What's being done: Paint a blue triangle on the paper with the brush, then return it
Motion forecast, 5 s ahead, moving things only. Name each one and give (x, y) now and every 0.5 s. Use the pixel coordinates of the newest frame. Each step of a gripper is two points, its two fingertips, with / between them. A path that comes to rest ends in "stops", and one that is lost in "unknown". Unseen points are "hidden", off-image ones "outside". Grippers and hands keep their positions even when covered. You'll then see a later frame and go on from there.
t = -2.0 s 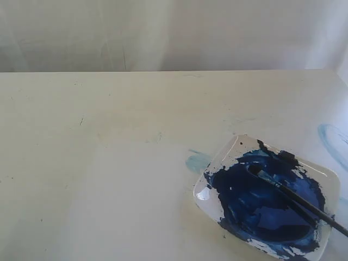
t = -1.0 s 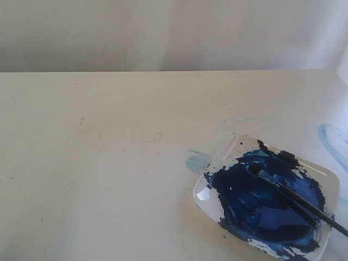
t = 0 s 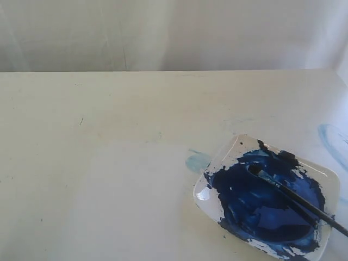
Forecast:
robot's right gripper: outside (321, 205)/(321, 205) outside (338, 169)/outside (343, 208)/(347, 241) outside outside/(347, 231) (343, 214)/(341, 234) (343, 217)/(341, 237) outside/(346, 239) (344, 221)/(342, 241)

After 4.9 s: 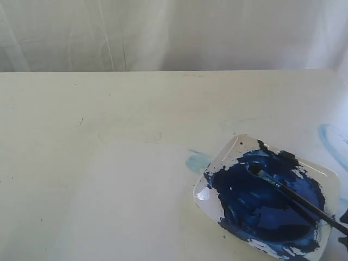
black paintbrush: (314, 210) (314, 210) (312, 212) (310, 214) (308, 215) (303, 218) (304, 197) (307, 122) (305, 80) (291, 86) (282, 107)
robot's right gripper: (344, 219)/(342, 239) (337, 219)/(336, 238) (339, 224)/(337, 241) (342, 226)/(341, 240) (343, 225)/(342, 238) (341, 227)/(340, 235) (342, 206)/(341, 214) (344, 110)/(346, 117) (339, 24)/(344, 27) (279, 70)/(285, 68) (270, 104)/(276, 102)

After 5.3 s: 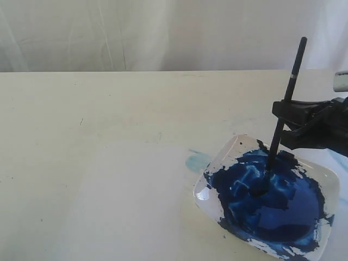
black paintbrush: (282, 117) (296, 120) (295, 126) (294, 133) (295, 125) (297, 118) (299, 110) (301, 100) (300, 91) (295, 83) (294, 83)
robot's right gripper: (274, 106)/(279, 105) (285, 104)/(291, 101) (273, 113)/(278, 110) (285, 117)/(291, 116) (293, 106)/(300, 104) (296, 108)/(302, 107) (292, 94)/(298, 92) (293, 88)/(300, 86) (289, 85)/(295, 83) (282, 78)/(288, 76) (281, 80)/(287, 77)

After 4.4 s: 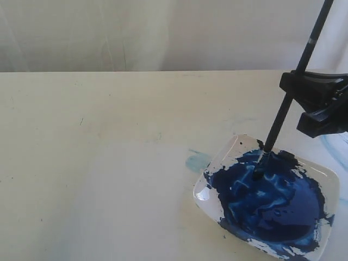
black paintbrush: (295, 83) (295, 83) (294, 84) (286, 84) (272, 84) (259, 84) (225, 82) (161, 86) (140, 94) (128, 105) (118, 112)
robot's left gripper: outside outside outside outside (66, 208)/(68, 210) (69, 238)/(70, 239) (65, 234)/(66, 236) (62, 235)/(64, 236) (63, 225)/(65, 226) (64, 229)/(65, 230) (62, 230)/(64, 231)
robot's right gripper: (282, 79)/(288, 76) (282, 79)/(288, 77) (281, 80)/(287, 78) (281, 80)/(287, 78) (276, 84)/(281, 81) (256, 88)/(261, 84) (211, 82)/(216, 78) (142, 96)/(146, 90) (129, 91)/(134, 86) (114, 99)/(119, 94) (98, 107)/(102, 102)

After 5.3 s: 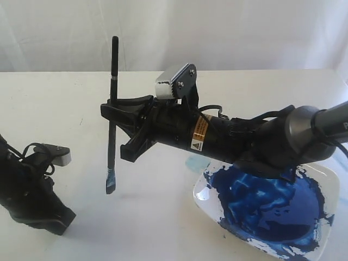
black paintbrush: (113, 115) (117, 119) (122, 117) (135, 103) (141, 97) (147, 91) (122, 78) (117, 98) (119, 111) (120, 108) (122, 103)
robot's right gripper: (102, 108)/(107, 104) (107, 110)/(112, 106) (112, 110)/(117, 106) (126, 98)/(131, 94) (136, 92)/(141, 88) (139, 82)/(144, 78) (103, 81)/(111, 77) (111, 97)/(120, 96) (112, 99)/(120, 99) (114, 96)/(123, 95) (115, 93)/(124, 92)

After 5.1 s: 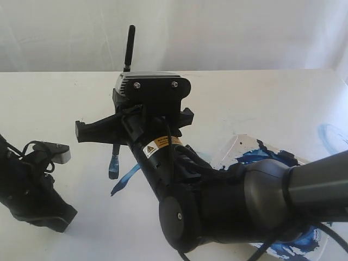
black paintbrush: (122, 102) (123, 103) (122, 106) (126, 111) (134, 117) (165, 112) (177, 107) (170, 94) (162, 81) (156, 82) (151, 85)
robot's left gripper: (64, 228)/(66, 228) (71, 228)/(73, 228) (72, 227)/(74, 227) (72, 233)/(74, 233) stops
robot's right gripper: (116, 92)/(124, 92) (116, 92)/(124, 92) (115, 96)/(123, 95) (114, 107)/(122, 106) (127, 108)/(135, 107) (159, 103)/(167, 103) (174, 99)/(181, 99) (169, 79)/(177, 79) (149, 67)/(158, 67) (160, 80)/(167, 81) (146, 74)/(154, 74)

